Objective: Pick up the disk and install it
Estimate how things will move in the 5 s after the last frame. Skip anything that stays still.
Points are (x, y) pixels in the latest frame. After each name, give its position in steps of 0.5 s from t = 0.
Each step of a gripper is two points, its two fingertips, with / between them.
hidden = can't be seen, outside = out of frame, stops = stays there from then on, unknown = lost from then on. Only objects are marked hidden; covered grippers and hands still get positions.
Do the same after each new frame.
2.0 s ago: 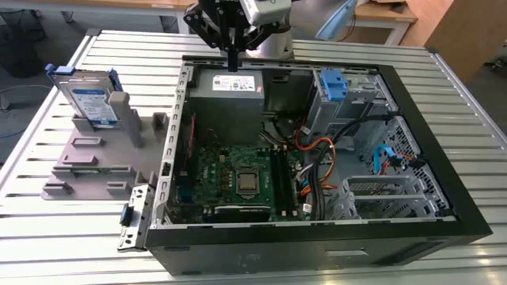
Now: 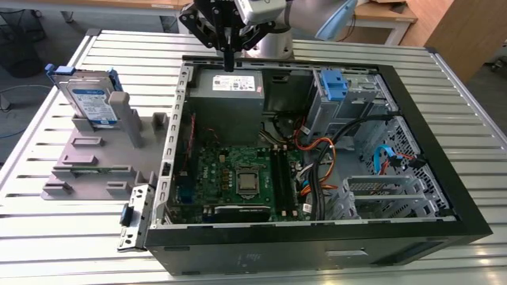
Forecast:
black robot gripper: (227, 71)/(231, 71) (225, 71)/(230, 71) (225, 71)/(230, 71) (224, 71)/(229, 71) (223, 71)/(227, 71) (222, 71)/(226, 71) (221, 71)/(226, 71) (220, 71)/(225, 71) stops

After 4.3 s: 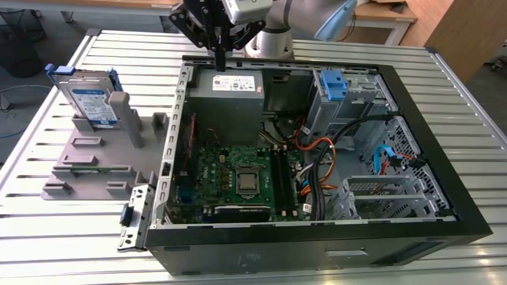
black robot gripper: (219, 70)/(223, 70) (217, 70)/(222, 70) (215, 70)/(220, 70) (214, 70)/(218, 70) (212, 70)/(217, 70) (211, 70)/(215, 70) (210, 70)/(214, 70) (209, 70)/(213, 70) stops

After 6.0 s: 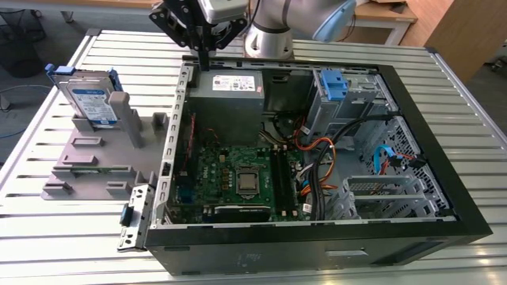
black robot gripper: (203, 70)/(208, 70) (202, 70)/(207, 70) (201, 70)/(206, 70) (200, 70)/(205, 70) (199, 70)/(204, 70) (197, 70)/(201, 70) (195, 70)/(199, 70) (193, 70)/(198, 70) stops

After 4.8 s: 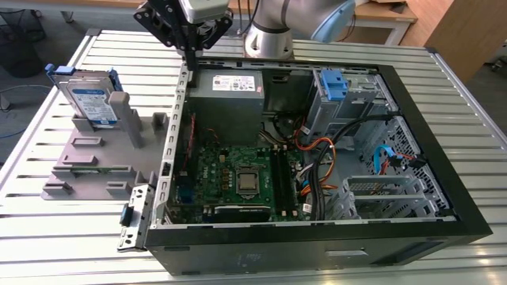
black robot gripper: (190, 70)/(195, 70) (188, 70)/(193, 70) (183, 70)/(188, 70) (179, 70)/(184, 70) (178, 70)/(182, 70) (176, 70)/(181, 70) (175, 70)/(180, 70) (174, 70)/(179, 70) (173, 70)/(178, 70) stops

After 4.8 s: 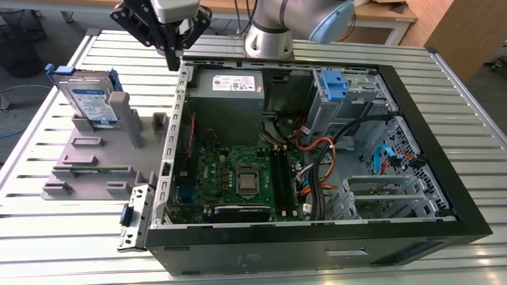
black robot gripper: (172, 70)/(177, 70) (166, 70)/(170, 70) (159, 70)/(164, 70) (152, 70)/(157, 70) (150, 70)/(155, 70) (148, 70)/(152, 70) (145, 70)/(150, 70) (143, 70)/(148, 70) (140, 70)/(145, 70) (137, 70)/(142, 70) (132, 70)/(137, 70)

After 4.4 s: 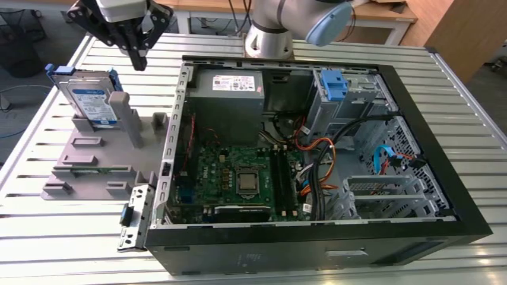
black robot gripper: (138, 70)/(143, 70) (133, 70)/(138, 70) (129, 70)/(133, 70) (124, 70)/(129, 70) (121, 70)/(125, 70) (118, 70)/(123, 70) (116, 70)/(121, 70) (114, 70)/(119, 70) (112, 70)/(117, 70) (110, 70)/(115, 70) (108, 70)/(112, 70)

